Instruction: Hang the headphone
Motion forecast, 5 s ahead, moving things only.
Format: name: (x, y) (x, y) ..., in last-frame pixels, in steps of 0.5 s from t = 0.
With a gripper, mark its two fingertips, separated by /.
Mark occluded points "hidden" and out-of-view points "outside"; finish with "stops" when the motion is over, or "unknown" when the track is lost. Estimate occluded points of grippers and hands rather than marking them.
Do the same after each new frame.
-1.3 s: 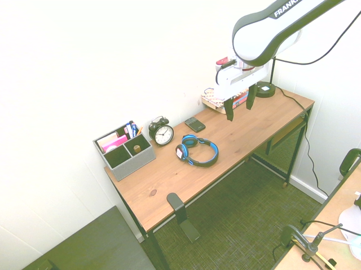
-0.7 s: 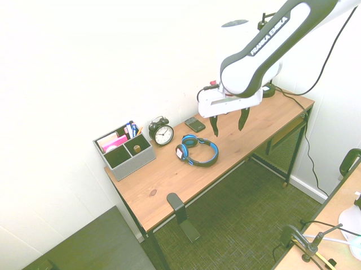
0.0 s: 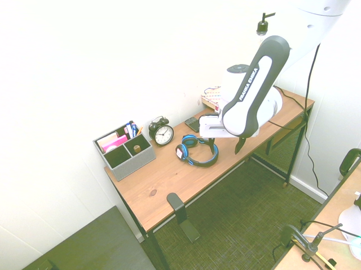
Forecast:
black and blue headphones: (197, 151) (197, 151) (196, 151) (192, 153) (183, 152) (180, 194) (181, 238) (186, 244) (185, 245) (187, 243) (188, 238)
robot gripper: (213, 154)/(236, 154) (209, 154)/(225, 154) (210, 156)/(218, 155) (211, 155)/(214, 155) (203, 146)/(207, 145) (196, 178)/(200, 176) (191, 213)/(195, 211) (194, 221)/(197, 219) (192, 223)/(195, 220) (188, 227)/(197, 217) (177, 227)/(191, 211)

